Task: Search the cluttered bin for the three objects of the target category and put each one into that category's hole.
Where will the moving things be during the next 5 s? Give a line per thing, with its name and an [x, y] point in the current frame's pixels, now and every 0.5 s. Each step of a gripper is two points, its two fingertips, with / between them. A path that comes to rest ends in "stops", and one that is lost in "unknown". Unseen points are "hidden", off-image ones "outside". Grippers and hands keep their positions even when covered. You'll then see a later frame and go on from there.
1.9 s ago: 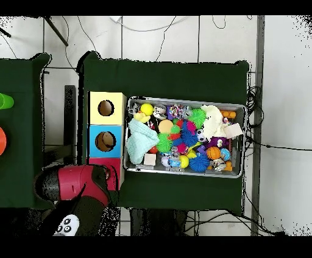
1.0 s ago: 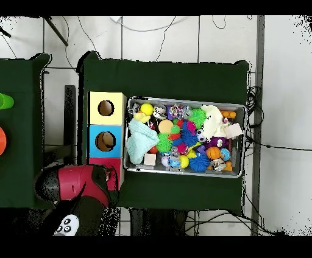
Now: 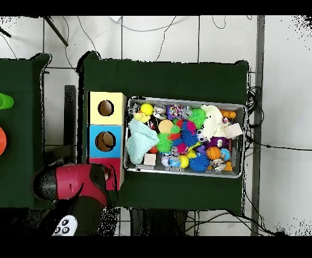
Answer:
gripper: [103, 171]/[112, 169] [98, 173]/[108, 170] [99, 165]/[109, 164] [105, 159]/[115, 159] [125, 145]/[135, 145] [136, 148]/[146, 149] [137, 150]/[146, 150] [140, 149]/[150, 149] [150, 149]/[160, 149] [150, 150]/[160, 150] [151, 145]/[160, 145]

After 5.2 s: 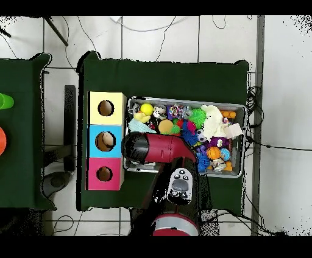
gripper: [151, 142]/[160, 142] [150, 137]/[159, 137] [147, 136]/[156, 135] [146, 130]/[156, 130] [148, 124]/[158, 123] [148, 120]/[157, 119] [147, 115]/[157, 114] [146, 111]/[156, 111] [141, 112]/[150, 110] [137, 112]/[147, 111] [136, 112]/[146, 111]

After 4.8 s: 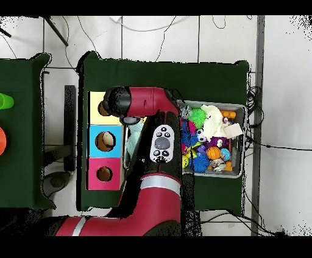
gripper: [137, 112]/[147, 111] [136, 112]/[146, 111] [137, 110]/[146, 109] [141, 109]/[151, 109] [143, 112]/[152, 112] [137, 120]/[146, 120] [135, 122]/[144, 121] [140, 121]/[140, 121] [140, 121]/[140, 121] [140, 120]/[140, 120] [139, 122]/[139, 122]

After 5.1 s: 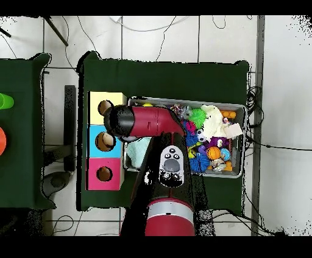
gripper: [139, 124]/[139, 124] [140, 122]/[140, 122] [145, 118]/[145, 118] [145, 114]/[145, 114] [134, 113]/[134, 113] [134, 114]/[134, 114] [135, 120]/[135, 120] [135, 130]/[135, 130] [133, 141]/[133, 141] [127, 145]/[127, 145] [123, 146]/[123, 146]

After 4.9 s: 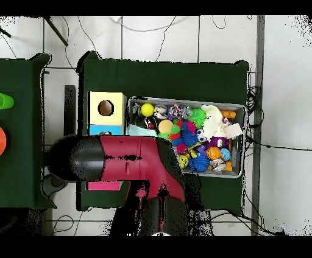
gripper: [123, 146]/[123, 146] [122, 146]/[122, 146] [121, 145]/[121, 145] [123, 143]/[123, 143] [123, 144]/[123, 144] [118, 146]/[118, 146] [118, 153]/[118, 153] [119, 160]/[119, 160] [115, 162]/[115, 162] [110, 167]/[110, 167] [109, 168]/[109, 168]

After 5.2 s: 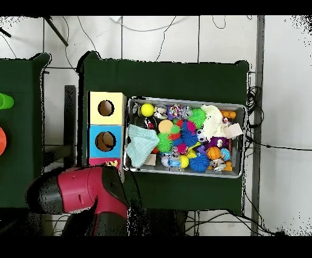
yellow rubber duck: [111, 166] [110, 168] [108, 174] [109, 176] [110, 176] [109, 178] [106, 178] [106, 177] stops
gripper: [109, 168]/[109, 168] [108, 169]/[108, 169] [105, 177]/[105, 177] [106, 177]/[106, 177] [109, 178]/[109, 178] [107, 181]/[107, 181] [103, 183]/[103, 183] [106, 184]/[106, 184] [108, 185]/[108, 185] [108, 182]/[108, 182] [106, 179]/[106, 179]

